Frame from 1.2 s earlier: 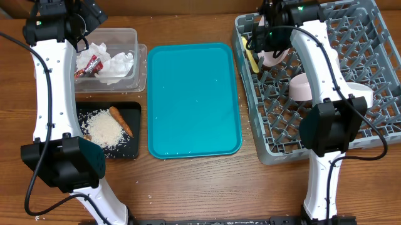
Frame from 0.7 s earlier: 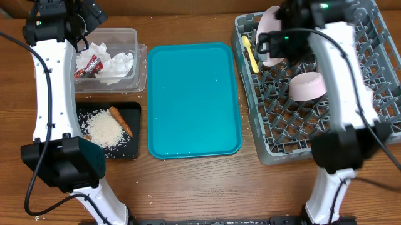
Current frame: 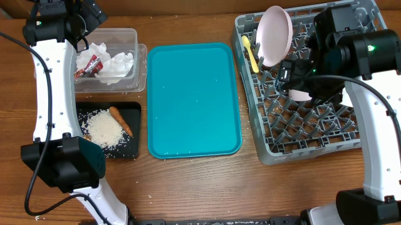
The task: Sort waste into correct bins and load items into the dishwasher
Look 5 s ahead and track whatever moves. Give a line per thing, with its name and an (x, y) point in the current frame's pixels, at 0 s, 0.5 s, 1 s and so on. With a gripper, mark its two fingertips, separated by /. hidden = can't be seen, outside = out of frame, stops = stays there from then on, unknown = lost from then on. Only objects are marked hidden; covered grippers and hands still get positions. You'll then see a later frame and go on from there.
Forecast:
robot's left gripper: (71, 36)/(96, 13) (71, 36)/(96, 13) (71, 36)/(96, 13) (71, 36)/(96, 13) (71, 36)/(96, 13) (71, 36)/(96, 13) (71, 36)/(96, 13) (71, 36)/(96, 13) (71, 36)/(96, 13) (79, 74)/(108, 54) (100, 79)/(136, 75)
robot's right gripper: (277, 85)/(313, 93) (276, 87)/(312, 90) (280, 71)/(318, 68) (282, 109)/(318, 97) (289, 124)/(325, 116) (290, 126)/(324, 121) stops

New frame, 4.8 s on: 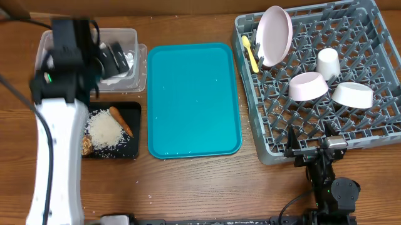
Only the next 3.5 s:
robot's left gripper: (85, 70)/(121, 58) (105, 108)/(140, 108) (104, 122)/(140, 123) (107, 130)/(141, 130) stops

